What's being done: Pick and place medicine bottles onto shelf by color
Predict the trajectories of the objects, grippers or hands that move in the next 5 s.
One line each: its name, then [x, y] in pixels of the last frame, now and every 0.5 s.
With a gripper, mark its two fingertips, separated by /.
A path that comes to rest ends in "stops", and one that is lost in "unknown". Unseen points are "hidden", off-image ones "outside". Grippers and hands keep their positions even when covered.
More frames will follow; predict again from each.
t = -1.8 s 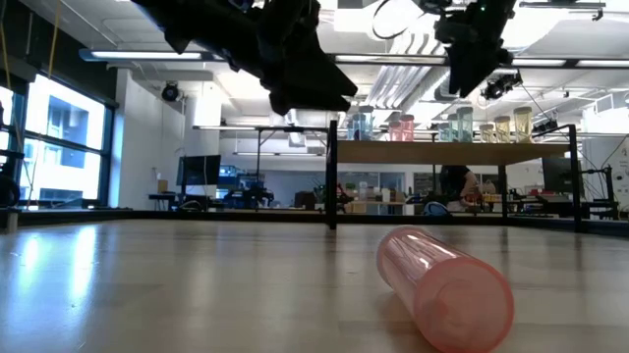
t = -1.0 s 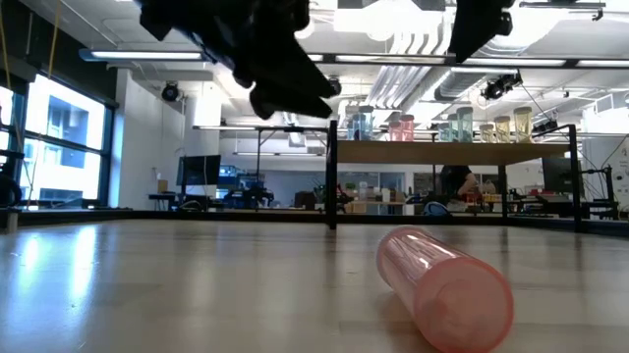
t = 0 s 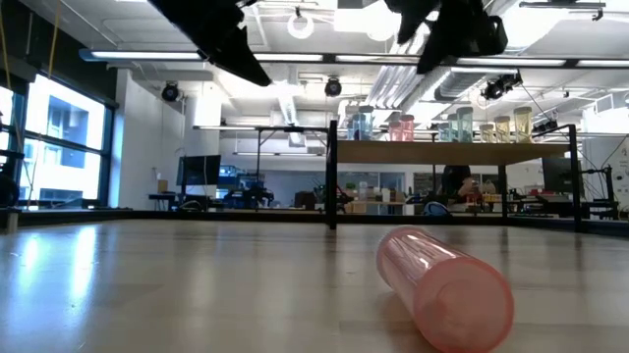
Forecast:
pink translucent medicine bottle: [443, 288] [443, 288] [443, 288] [443, 288] [443, 288] [445, 289] [461, 292] [427, 243] [377, 160] [344, 78] [357, 50]
robot's left gripper: [266, 84]/[270, 84] [245, 78]/[247, 78] [242, 75]/[243, 74] [230, 83]/[231, 86] [220, 86]/[223, 91] [220, 86]/[223, 92] [220, 87]/[223, 92] [219, 92]/[219, 96] [208, 101]/[201, 99] [204, 83]/[198, 78] [204, 76]/[197, 71]
robot's right gripper: [406, 49]/[422, 74] outside outside [340, 80]/[399, 111] [368, 191]/[433, 207] [374, 249]/[440, 257] [381, 281]/[437, 286] [382, 276]/[424, 281] [305, 107]/[332, 117] [316, 50]/[336, 54] [316, 9]/[332, 9]

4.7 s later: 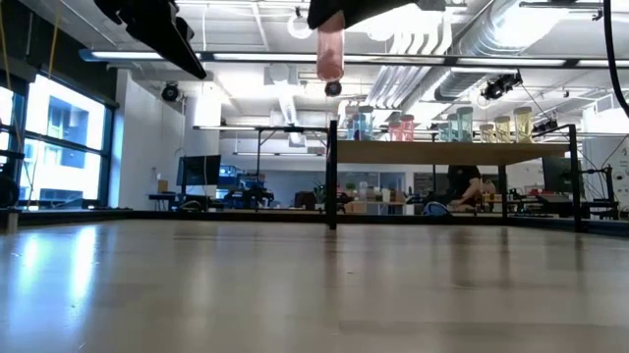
pink translucent medicine bottle: [330, 45] [374, 53] [419, 61] [442, 71] [432, 84] [423, 96] [417, 109] [417, 121] stops
robot's left gripper: [204, 77]/[197, 72] [204, 76]/[197, 71] [211, 70]/[205, 65] [237, 43]/[239, 41] [230, 47]/[239, 50] [224, 60]/[234, 63] stops
robot's right gripper: [317, 23]/[335, 26] outside [415, 28]/[426, 27] [434, 63]/[445, 64] [426, 66]/[437, 65] [416, 74]/[426, 72] [409, 98]/[420, 95] [407, 110]/[418, 107] [408, 115]/[418, 112] [405, 116]/[420, 112] [406, 103]/[422, 99]

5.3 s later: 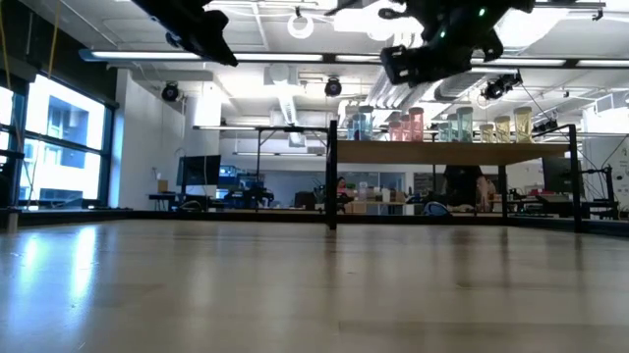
robot's left gripper: [227, 61]/[236, 63] [232, 76]/[239, 73] [215, 84]/[219, 76] [196, 94]/[197, 83] [187, 100]/[186, 89] [185, 113]/[183, 103] [185, 117]/[181, 107] [181, 132]/[178, 125] stops
robot's right gripper: [410, 85]/[425, 82] [436, 63]/[450, 60] [454, 56]/[467, 54] [466, 78]/[479, 77] [470, 80]/[479, 83] [509, 11]/[491, 22] [524, 37]/[508, 48] [530, 69]/[512, 79] [535, 74]/[515, 84] stops

